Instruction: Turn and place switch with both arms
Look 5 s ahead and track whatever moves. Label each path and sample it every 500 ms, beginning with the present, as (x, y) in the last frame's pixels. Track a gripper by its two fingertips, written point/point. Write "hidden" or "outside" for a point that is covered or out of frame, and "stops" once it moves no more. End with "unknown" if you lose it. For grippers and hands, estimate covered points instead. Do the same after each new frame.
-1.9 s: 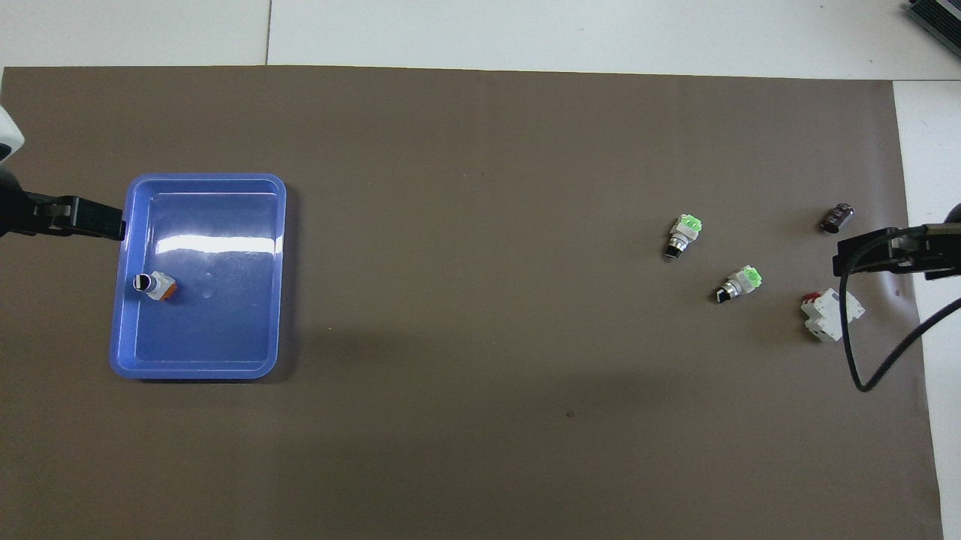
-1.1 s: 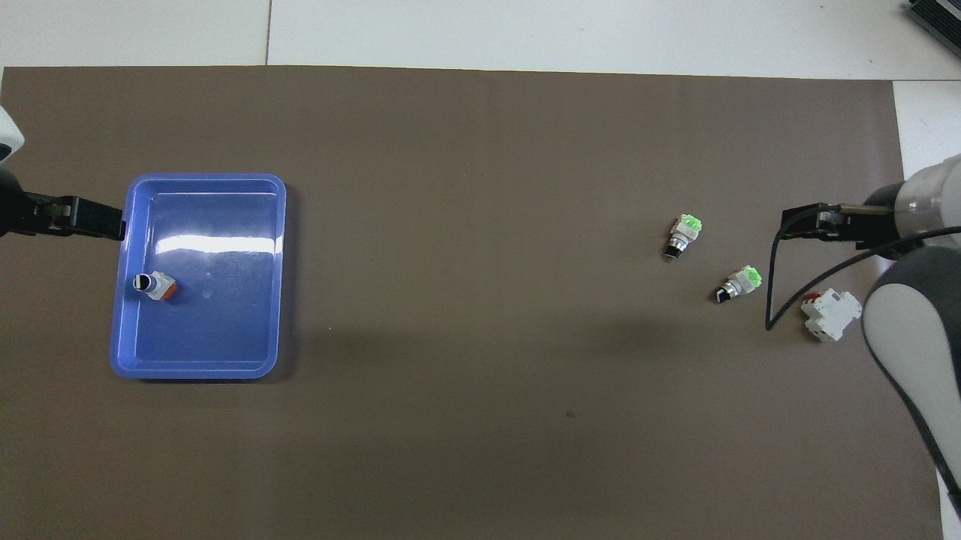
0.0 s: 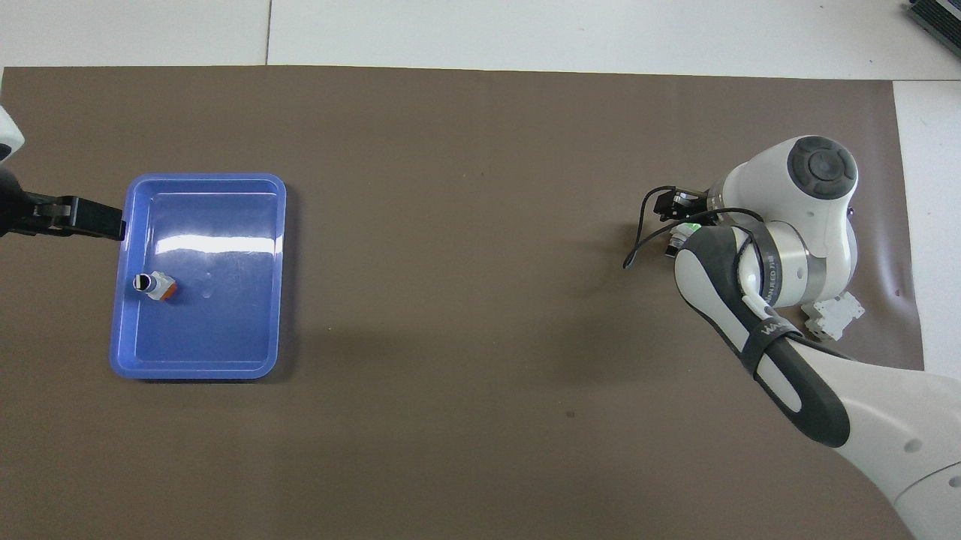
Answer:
green and white selector switch with black knob: (683, 235) (683, 235) (683, 235) (672, 229) (628, 214) (560, 226) (459, 258) (397, 233) (377, 253) (381, 249) (386, 243)
robot's left gripper: (117, 230)/(33, 225) (117, 230)/(33, 225) (117, 230)/(33, 225) (117, 230)/(33, 225) (117, 230)/(33, 225) (118, 230)/(34, 225) (176, 225)/(107, 227) (258, 208)/(206, 229) (331, 189)/(293, 219) (342, 198)/(320, 219) (351, 210)/(333, 228)
robot's right gripper: (712, 233)/(663, 216) (706, 242)/(659, 223) (694, 240)/(672, 230) (677, 234)/(661, 218) (626, 219)/(617, 196) (556, 247)/(551, 216) (453, 281)/(455, 246) (387, 246)/(394, 212) (376, 272)/(378, 239) (381, 268)/(383, 235) (381, 266)/(386, 233)

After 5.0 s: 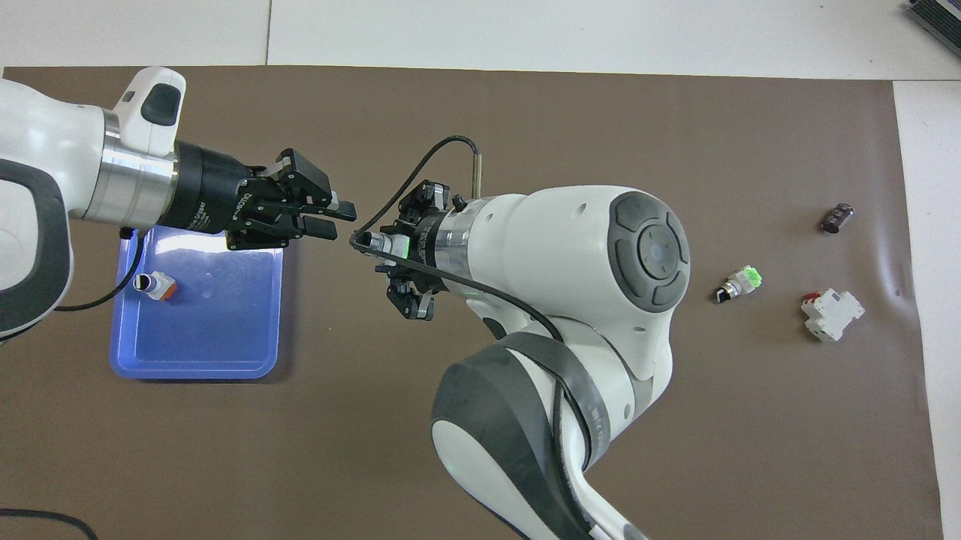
green and white selector switch with black knob: (386, 243) (389, 241) (390, 240) (390, 240) (390, 240) (390, 236) (393, 223) stops
robot's left gripper: (352, 212)/(334, 229) (360, 216)/(346, 231) (367, 226)/(361, 233) (367, 228)/(362, 233) (367, 229)/(363, 234) (366, 225)/(362, 232) (365, 211)/(363, 220) stops
robot's right gripper: (382, 266)/(386, 233) (383, 264)/(389, 231) (384, 263)/(390, 230) (384, 264)/(390, 231) (385, 264)/(391, 231) (386, 261)/(392, 227) (387, 245)/(394, 211) stops

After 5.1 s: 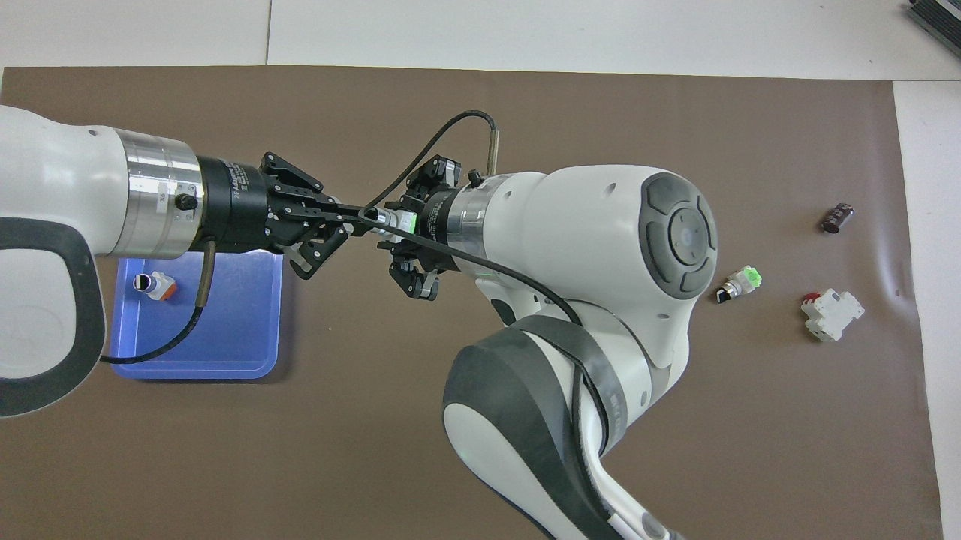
green and white selector switch with black knob: (390, 222) (376, 213) (361, 204) (300, 227) (237, 253) (198, 276) (193, 286) (197, 283) (220, 270) (237, 267) (242, 267)
robot's left gripper: (360, 217)/(363, 224) (357, 217)/(361, 224) (332, 202)/(336, 209) (272, 224)/(275, 231) (202, 250)/(203, 257) (162, 271)/(160, 278) (173, 278)/(170, 284) (180, 273)/(177, 279) (178, 244)/(164, 263) (186, 205)/(157, 226) (201, 198)/(164, 206)
robot's right gripper: (384, 243)/(391, 209) (382, 251)/(389, 209) (392, 292)/(394, 212) (481, 282)/(448, 209) (636, 212)/(582, 165) (791, 200)/(720, 181) (852, 235)/(771, 222) (899, 260)/(815, 243) (892, 274)/(809, 256) (898, 274)/(813, 261) (899, 273)/(815, 261)

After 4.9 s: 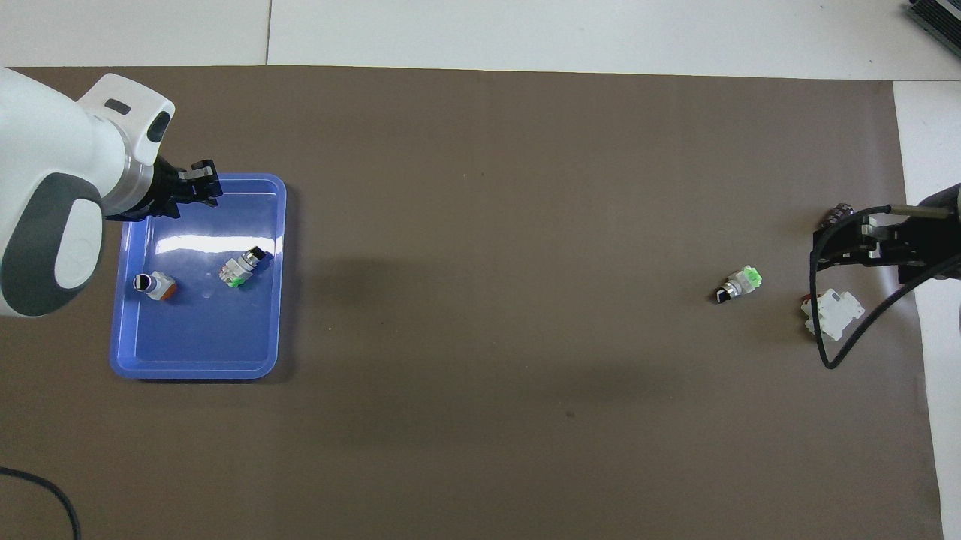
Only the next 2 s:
robot's left gripper: (211, 199)/(177, 210) (154, 199)/(114, 201) (129, 219)/(79, 220) (125, 212)/(40, 212) (119, 207)/(34, 208)

